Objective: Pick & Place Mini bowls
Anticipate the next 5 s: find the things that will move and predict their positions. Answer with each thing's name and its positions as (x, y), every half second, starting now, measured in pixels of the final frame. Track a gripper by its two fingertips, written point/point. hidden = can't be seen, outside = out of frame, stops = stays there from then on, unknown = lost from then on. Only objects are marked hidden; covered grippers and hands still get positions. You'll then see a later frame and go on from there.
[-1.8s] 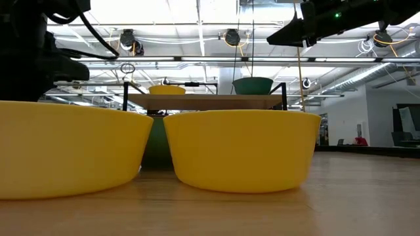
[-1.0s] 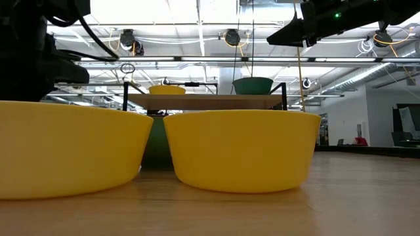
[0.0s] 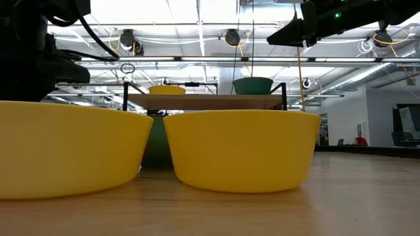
green bowl with patterned interior: hidden hidden hidden hidden hidden hidden (129, 64) (166, 28) (197, 17) (208, 25) (215, 24)
robot's left gripper: (4, 133)/(10, 134) (4, 133)/(10, 134) (4, 133)/(10, 134) (4, 133)/(10, 134) (4, 133)/(10, 134) (15, 132)/(18, 133) (93, 84)/(93, 84) (161, 8)/(161, 8) outside (198, 7)/(198, 7) outside
robot's right gripper: (269, 39)/(271, 41) (269, 39)/(271, 41) (269, 39)/(271, 41) (269, 39)/(271, 41) (269, 39)/(271, 41) (269, 39)/(271, 41) (269, 38)/(271, 40) (265, 23)/(264, 28) (251, 8)/(254, 17) (227, 15)/(234, 24) (230, 28)/(236, 30)

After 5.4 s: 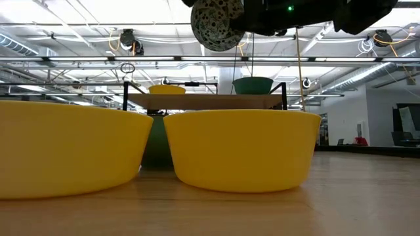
green bowl with patterned interior: (219, 23) (225, 45) (224, 23) (224, 9) (239, 40) (256, 62) (255, 74) (253, 80) (253, 84) stops
robot's left gripper: outside outside outside (199, 37)/(199, 36) (192, 61)/(192, 61) (192, 63)/(192, 62) stops
robot's right gripper: (235, 30)/(236, 31) (239, 39)/(239, 39) (240, 12)/(240, 12) (233, 12)/(233, 12) (247, 54)/(247, 54) (267, 66)/(267, 66) (264, 77)/(264, 77) (261, 81)/(263, 83) (259, 79)/(262, 82) (254, 50)/(258, 54) (253, 29)/(255, 33)

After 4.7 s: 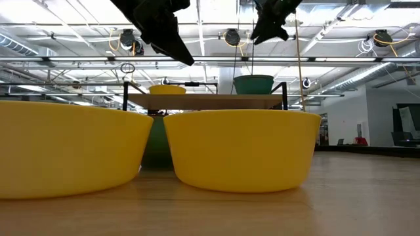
yellow plastic bowl: (241, 150) (241, 150) (241, 150) (241, 150) (241, 150) (257, 150) (297, 150) (336, 151) (346, 133) (312, 88) (278, 44)
robot's left gripper: (192, 63)/(192, 62) (179, 71)/(179, 70) (151, 83)/(150, 80) (162, 75)/(161, 73) (169, 80)/(169, 79) (173, 79)/(173, 79) (184, 72)/(183, 73) (190, 71)/(189, 71) (190, 70)/(190, 70) (191, 57)/(189, 56) outside
robot's right gripper: (254, 40)/(257, 44) (250, 17)/(251, 22) (258, 7)/(257, 15) outside/(285, 6) (305, 35)/(293, 55) (276, 108)/(282, 121) (300, 123)/(310, 134) (326, 144)/(329, 147) (314, 94)/(314, 94) (283, 36)/(283, 36) (289, 37)/(289, 37)

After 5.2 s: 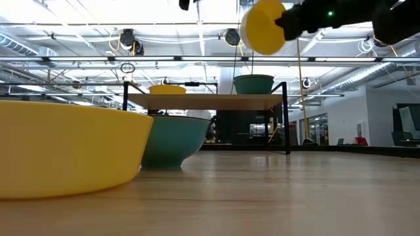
yellow plastic bowl: (264, 26) (251, 29) (253, 22) (247, 26) (224, 18) (184, 7) (174, 32) (172, 67) (169, 81) (162, 83) (161, 84)
robot's left gripper: outside (233, 16)/(242, 15) (230, 14)/(238, 13) (227, 22)/(231, 21) (212, 5)/(213, 5) (167, 1)/(167, 1) (161, 27)/(161, 27) (160, 73)/(160, 73) (154, 85)/(154, 85) (149, 86)/(150, 86) (148, 86)/(149, 86)
robot's right gripper: (277, 22)/(277, 22) (265, 24)/(265, 24) (266, 19)/(266, 19) (265, 21)/(265, 21) (260, 28)/(267, 29) (261, 20)/(265, 22) (281, 23)/(282, 24) (283, 27)/(284, 29) stops

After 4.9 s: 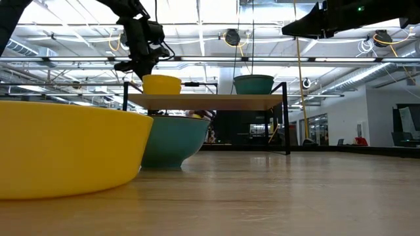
green bowl with patterned interior: (161, 140) (161, 140) (161, 140) (161, 140) (161, 140) (161, 140) (161, 140) (161, 140) (161, 140) (161, 140) (175, 140)
robot's left gripper: (148, 86)/(149, 86) (146, 83)/(155, 80) (175, 32)/(182, 24) outside outside outside (96, 77)/(93, 71) (94, 98)/(92, 95) (96, 99)/(95, 96) (88, 119)/(89, 119) (124, 122)/(128, 120)
robot's right gripper: (284, 29)/(284, 31) (284, 29)/(284, 31) (284, 29)/(284, 31) (284, 28)/(284, 30) (283, 27)/(284, 30) (283, 19)/(283, 24) (284, 22)/(283, 27) stops

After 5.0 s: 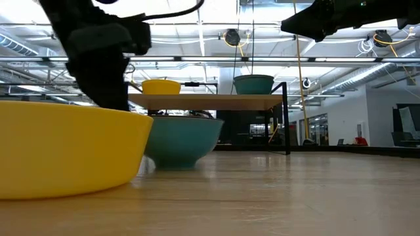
green bowl with patterned interior: (175, 140) (177, 140) (177, 140) (173, 140) (159, 139) (173, 107) (205, 30) (217, 1) (220, 5) (228, 17) (229, 35)
robot's left gripper: (124, 122)/(128, 120) (161, 109)/(167, 106) (137, 124)/(148, 113) (127, 141)/(140, 133) (129, 148)/(136, 145) (174, 101)/(174, 101) (199, 6)/(200, 6) outside outside outside outside
robot's right gripper: (283, 23)/(283, 27) (283, 23)/(283, 27) (283, 23)/(283, 27) (283, 22)/(283, 27) (283, 22)/(283, 27) (283, 23)/(283, 27) (268, 16)/(270, 20) (239, 10)/(246, 17) (239, 15)/(246, 19) (245, 24)/(246, 24) (246, 42)/(246, 42)

